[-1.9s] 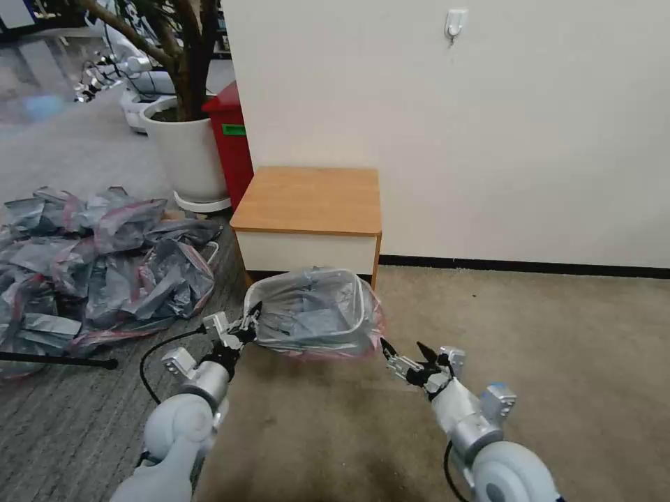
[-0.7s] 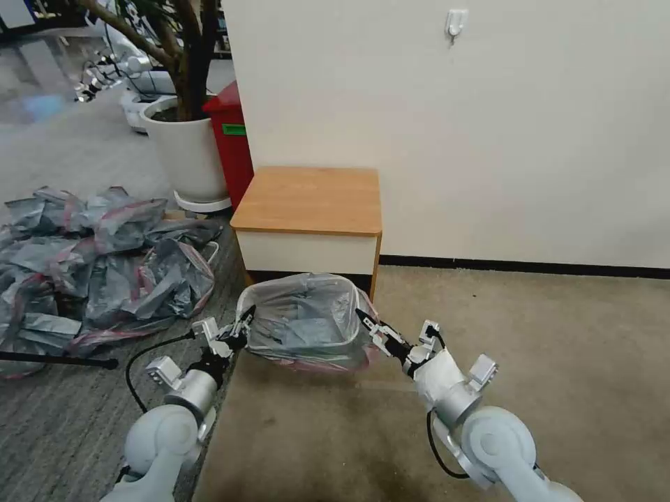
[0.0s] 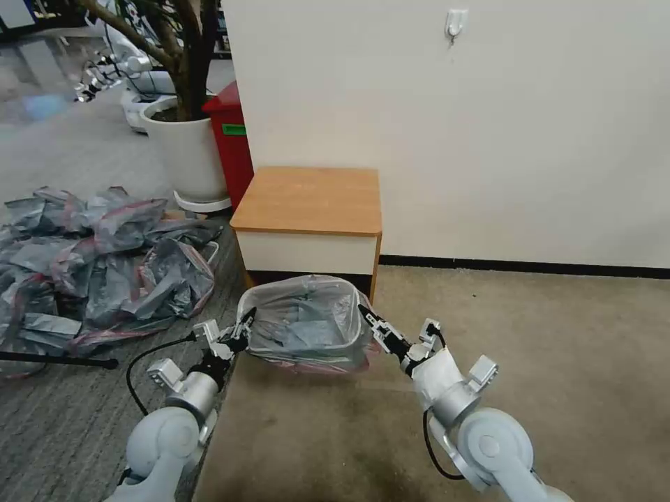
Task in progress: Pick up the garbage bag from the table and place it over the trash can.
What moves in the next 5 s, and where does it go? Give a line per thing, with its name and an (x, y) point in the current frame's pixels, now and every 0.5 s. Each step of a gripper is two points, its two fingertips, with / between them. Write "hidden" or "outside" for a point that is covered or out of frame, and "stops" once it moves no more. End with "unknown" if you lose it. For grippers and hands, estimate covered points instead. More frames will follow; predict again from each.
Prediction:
white trash can: (304, 319) (303, 320) (303, 318) (304, 318) (304, 322) (305, 325) (307, 328) (310, 331) (312, 333) (310, 330) (306, 324)
robot's left gripper: (253, 310)/(255, 310) (252, 311)/(254, 310) (254, 310)/(256, 309) (253, 310)/(255, 310) (253, 311)/(255, 310) (256, 317)/(257, 316) (258, 318)/(260, 317) (262, 319)/(264, 319) (264, 321)/(266, 321) (261, 319)/(263, 319) (258, 316)/(260, 315)
robot's right gripper: (371, 315)/(362, 308) (370, 313)/(364, 309) (369, 313)/(364, 310) (365, 308)/(365, 308) (372, 316)/(372, 316) (373, 322)/(373, 322) (371, 323)/(370, 323) (370, 323)/(370, 323) (372, 325)/(371, 325) (384, 330)/(374, 327) (408, 331)/(378, 324)

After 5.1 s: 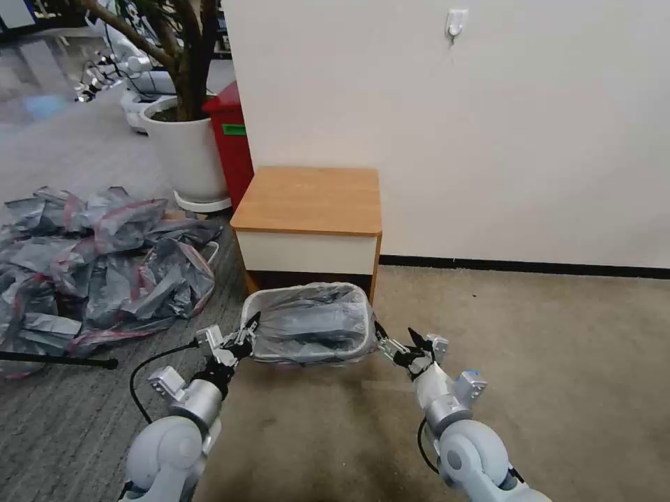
white trash can: (306, 323) (304, 318) (304, 336) (319, 348) (326, 354) (328, 354) (330, 355) (331, 355) (333, 357) (336, 360) (338, 361)
gray garbage bag: (309, 323) (308, 319) (304, 335) (319, 347) (325, 352) (327, 354) (330, 355) (331, 356) (334, 358) (338, 361) (340, 362)
robot's left gripper: (258, 315)/(259, 315) (253, 310)/(255, 309) (254, 317)/(256, 317) (272, 320)/(275, 321) (278, 324)/(280, 325) (280, 324)/(283, 325) (284, 326)/(287, 326) (285, 326)/(288, 326) (287, 326)/(290, 327) stops
robot's right gripper: (410, 331)/(377, 324) (444, 301)/(404, 309) (364, 312)/(351, 329) (337, 347)/(337, 348) (339, 353)/(339, 353) (336, 354)/(336, 354) (338, 357)/(338, 357) (333, 357)/(333, 358) (331, 358)/(331, 358) (337, 360)/(337, 360) (343, 362)/(343, 362)

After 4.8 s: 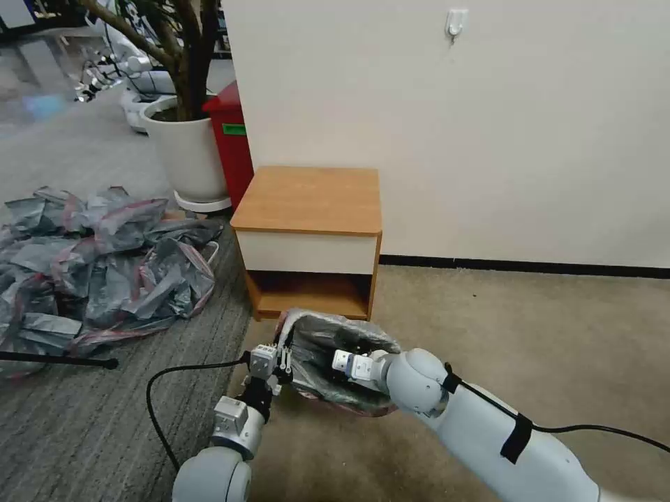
white trash can: (337, 361) (338, 362) (340, 364) (339, 363) (337, 361) (336, 360) (334, 358) (335, 358) (336, 372) (339, 384) (339, 385)
gray garbage bag: (339, 362) (340, 363) (342, 366) (341, 365) (340, 363) (338, 362) (336, 359) (340, 359) (343, 370) (347, 379) (347, 379)
robot's left gripper: (291, 327)/(293, 328) (293, 327)/(296, 328) (294, 328)/(296, 328) (294, 328)/(297, 329) (294, 328)/(297, 329) (290, 326)/(292, 327) (287, 326)/(289, 327) (282, 331)/(285, 331) (282, 359)/(285, 358) (287, 368)/(290, 368) (285, 372)/(289, 370)
robot's right gripper: (340, 361)/(340, 362) (344, 362)/(344, 362) (344, 366)/(344, 366) (347, 366)/(346, 366) (347, 365)/(347, 366) (342, 362)/(342, 362) (335, 359)/(335, 359) (356, 328)/(356, 328) (404, 233)/(404, 233) (424, 237)/(397, 245) (437, 242)/(387, 257)

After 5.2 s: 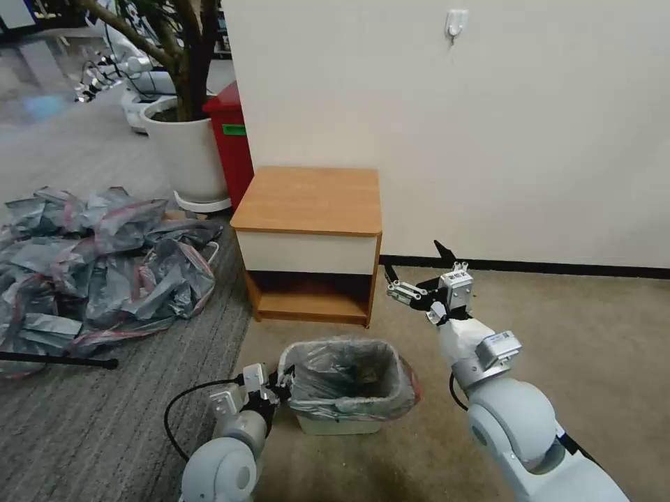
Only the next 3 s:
robot's left gripper: (282, 373)/(292, 369) (270, 373)/(303, 363) (193, 317)/(244, 315) (154, 326)/(211, 319) (170, 336)/(223, 329) (171, 339)/(224, 332) unknown
robot's right gripper: (437, 243)/(386, 257) (438, 244)/(388, 258) (464, 253)/(411, 262) (480, 280)/(427, 289) (486, 301)/(435, 310) (490, 307)/(439, 314) unknown

